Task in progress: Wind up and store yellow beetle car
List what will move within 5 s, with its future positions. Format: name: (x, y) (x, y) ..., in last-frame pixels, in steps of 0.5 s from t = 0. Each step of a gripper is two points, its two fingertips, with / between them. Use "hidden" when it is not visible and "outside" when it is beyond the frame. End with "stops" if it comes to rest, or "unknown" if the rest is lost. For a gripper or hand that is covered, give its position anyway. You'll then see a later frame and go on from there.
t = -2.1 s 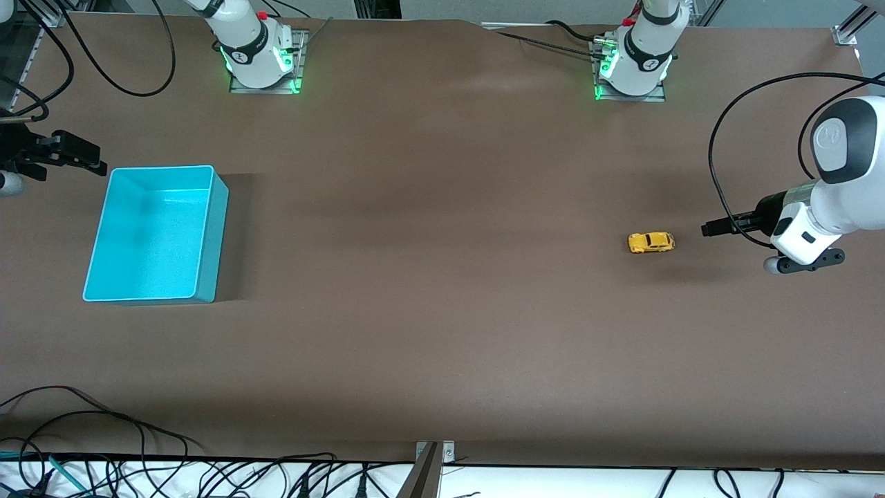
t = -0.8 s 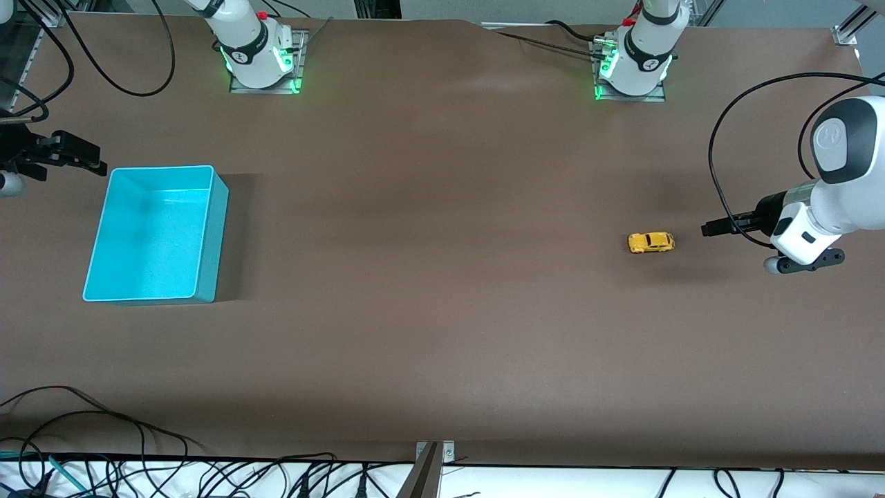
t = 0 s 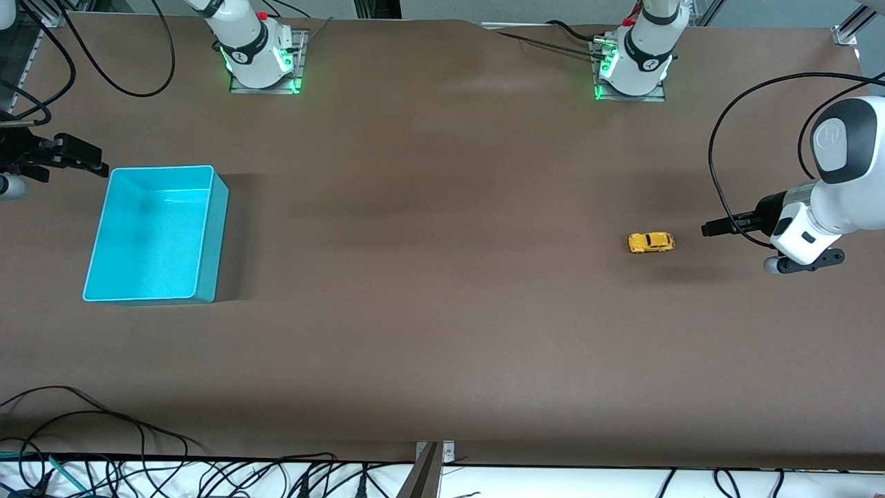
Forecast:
robot's left gripper: (704, 230)/(742, 224) (704, 230)/(742, 224) (704, 230)/(742, 224) (706, 230)/(745, 224) (710, 226)/(750, 224) (708, 226)/(748, 222) (691, 240)/(721, 216) (667, 251)/(678, 217) (660, 259)/(660, 225) (650, 254)/(649, 223) (647, 249)/(647, 233)

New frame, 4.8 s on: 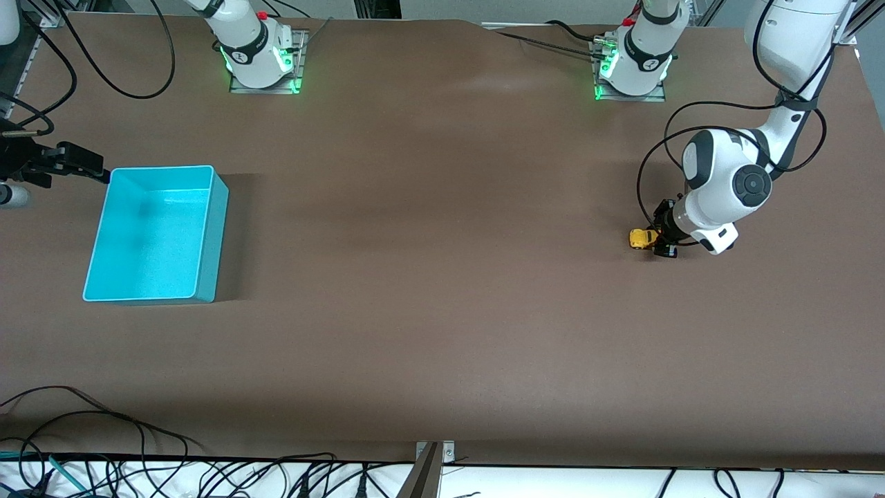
yellow toy beetle car: (651, 239) (627, 242) (589, 238) (595, 241) (626, 243) (657, 244) (673, 246) (671, 245) (557, 239) (392, 230) (284, 222)
robot's left gripper: (648, 248)/(648, 231) (624, 249)/(622, 233) (586, 246)/(584, 230) (592, 248)/(590, 232) (624, 251)/(623, 235) (655, 253)/(654, 237) (672, 254)/(672, 238) (671, 259)/(671, 237) (677, 271)/(675, 238) (683, 269)/(691, 235) (704, 259)/(728, 229)
robot's right gripper: (52, 182)/(106, 178) (52, 183)/(106, 179) (52, 183)/(106, 179) (55, 185)/(108, 180) (55, 185)/(108, 181) (55, 186)/(108, 181) (54, 186)/(108, 182) (54, 190)/(108, 185) (57, 194)/(111, 189) (63, 199)/(116, 193) (65, 201)/(118, 196)

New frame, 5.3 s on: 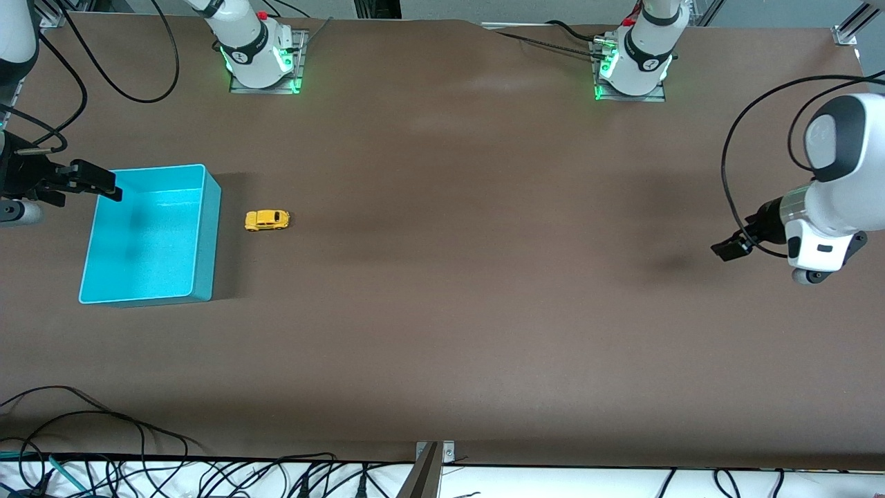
robot's left gripper: (714, 249)/(746, 223) (723, 225)/(765, 210) (735, 197)/(781, 185) (729, 188)/(775, 177) (721, 173)/(767, 165) (725, 167)/(770, 159) (721, 168)/(766, 162) stops
robot's right gripper: (65, 201)/(118, 196) (72, 203)/(124, 197) (106, 235)/(155, 228) (169, 256)/(214, 244) (223, 258)/(256, 230) (241, 249)/(259, 214) (266, 230)/(277, 196) (262, 233)/(268, 200) (267, 237)/(270, 205) (263, 239)/(265, 210) (265, 233)/(266, 220)

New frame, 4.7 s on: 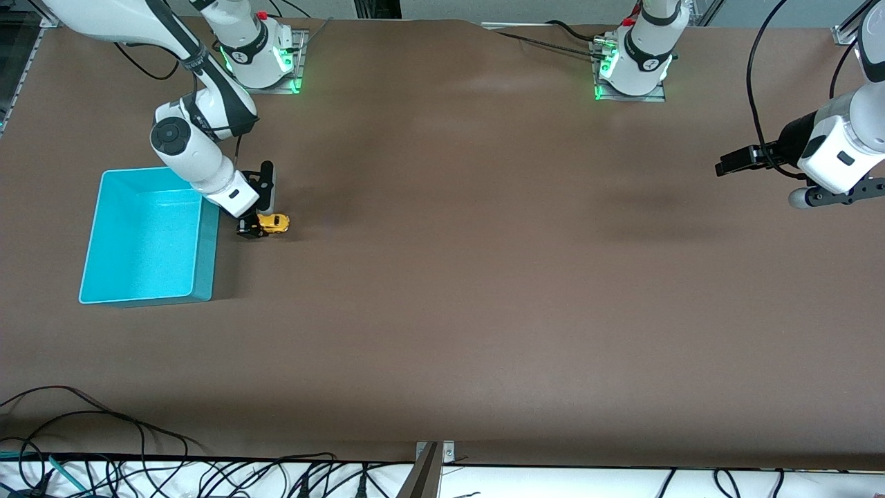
yellow toy beetle car: (267, 223) (266, 226) (248, 222) (224, 215) (193, 205) (165, 205) (150, 226) (169, 237) stops
robot's right gripper: (264, 236)/(266, 215) (265, 233)/(266, 220) (243, 233)/(245, 219) (224, 221)/(227, 206) (205, 209)/(205, 191) (146, 207)/(144, 190) (147, 236)/(145, 220) (167, 247)/(165, 232) (168, 244)/(166, 230) (161, 245)/(159, 219) (153, 243)/(151, 209)

